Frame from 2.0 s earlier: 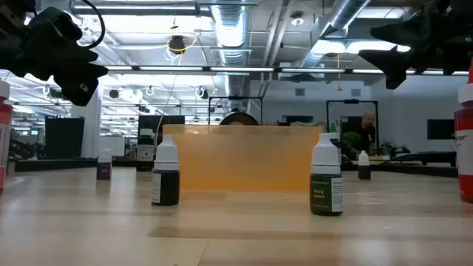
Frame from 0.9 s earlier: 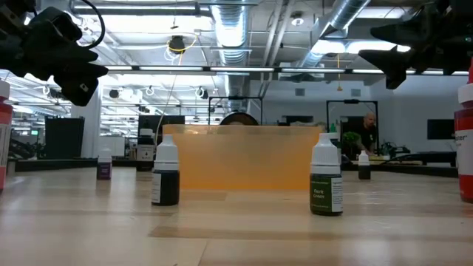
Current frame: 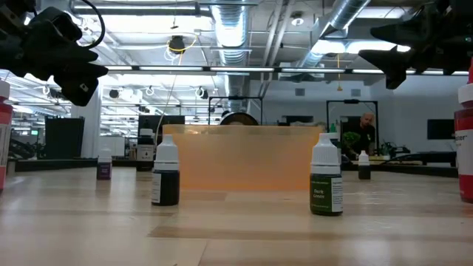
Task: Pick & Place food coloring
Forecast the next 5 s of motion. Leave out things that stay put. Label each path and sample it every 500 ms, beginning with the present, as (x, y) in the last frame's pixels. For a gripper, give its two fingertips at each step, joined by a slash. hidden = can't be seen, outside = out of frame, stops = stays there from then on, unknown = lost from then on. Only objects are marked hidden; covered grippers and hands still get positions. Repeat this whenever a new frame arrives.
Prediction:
robot's left gripper: (105, 72)/(95, 60) (108, 60)/(99, 46) (120, 42)/(115, 27) (120, 54)/(115, 40) (119, 63)/(115, 50) (119, 62)/(115, 50) (119, 60)/(114, 48) stops
robot's right gripper: (368, 37)/(358, 54) (368, 35)/(358, 55) (371, 14)/(360, 39) outside/(365, 1) (349, 14)/(352, 29) (346, 50)/(355, 56) (334, 88)/(345, 91) (331, 102)/(343, 106) (323, 127)/(335, 127) (327, 134)/(340, 133) (332, 150)/(344, 148)

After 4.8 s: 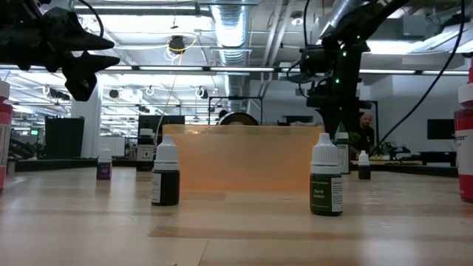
green-capped food coloring bottle: (341, 150) (342, 150) (343, 150) (343, 150) (341, 150) (341, 150) (339, 144) (328, 126) (285, 84) (277, 103) (270, 121)
robot's right gripper: (329, 143)/(342, 141) (336, 151)/(348, 148) (342, 150)/(351, 148) (338, 149)/(346, 148) (335, 149)/(344, 147) (333, 149)/(342, 147) (335, 148)/(342, 147) (320, 116)/(322, 117) (279, 63)/(278, 68) (269, 87)/(272, 91) (265, 114)/(270, 114)

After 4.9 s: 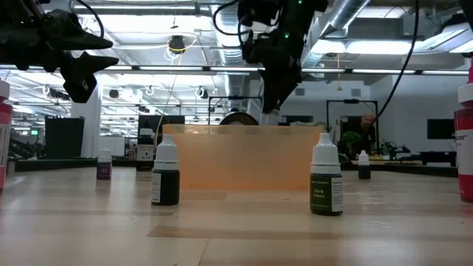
green-capped food coloring bottle: (270, 118) (271, 133) (271, 146) stops
robot's left gripper: (117, 59)/(111, 45) (117, 60)/(112, 47) (117, 61)/(112, 47) (117, 60)/(112, 47) (117, 60)/(112, 47) (121, 71)/(118, 59) (123, 63)/(122, 52) (131, 57)/(131, 47) (147, 65)/(151, 59) (156, 76)/(163, 72) (154, 105)/(161, 103)
robot's right gripper: (266, 113)/(270, 114) (269, 128)/(273, 127) (266, 134)/(271, 132) (266, 134)/(272, 132) (275, 108)/(279, 108) (287, 94)/(294, 95) (308, 73)/(314, 78) (333, 43)/(337, 52) (347, 24)/(347, 37) outside/(359, 13) outside/(364, 5)

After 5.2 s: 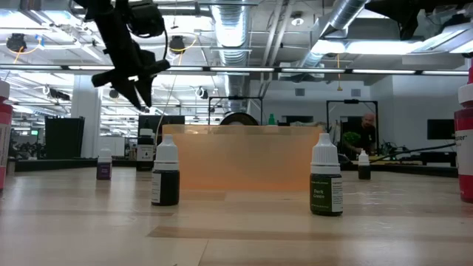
black food coloring bottle: (146, 149) (146, 149) (146, 149) (146, 149) (146, 149) (146, 149) (154, 123) (188, 66) (202, 41) (225, 55) (240, 88)
robot's left gripper: (142, 110)/(150, 109) (140, 112)/(153, 109) (142, 116)/(157, 113) (144, 143)/(159, 142) (143, 148)/(158, 148) (145, 148)/(154, 148) (154, 124)/(163, 122) (190, 62)/(197, 55) (200, 39)/(208, 28) (227, 53)/(235, 43) (244, 82)/(254, 77)

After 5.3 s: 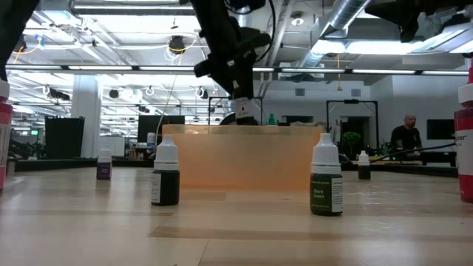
black food coloring bottle: (242, 106) (244, 125) (247, 135) (249, 144) (252, 146) stops
robot's left gripper: (243, 101)/(252, 98) (244, 115)/(254, 114) (246, 132)/(256, 133) (249, 143)/(259, 144) (251, 144)/(262, 145) (251, 144)/(262, 145) (247, 128)/(263, 128) (204, 84)/(216, 87) (194, 50)/(211, 44) (98, 32)/(122, 24) outside

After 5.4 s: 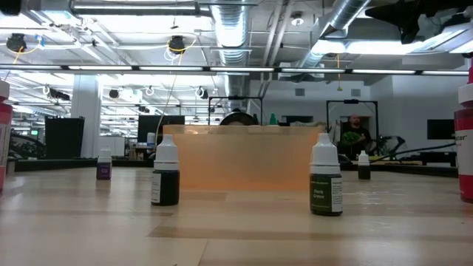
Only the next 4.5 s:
pink food coloring bottle: (0, 132) (0, 132) (0, 132) (1, 132) (3, 131) (5, 131) (7, 129) (9, 125) (11, 120) (12, 117)
robot's left gripper: outside/(4, 20) outside/(23, 74) outside/(21, 78) outside/(10, 103) outside/(9, 106) outside/(15, 107) outside/(20, 110) outside/(5, 117) outside/(4, 122) outside/(13, 91)

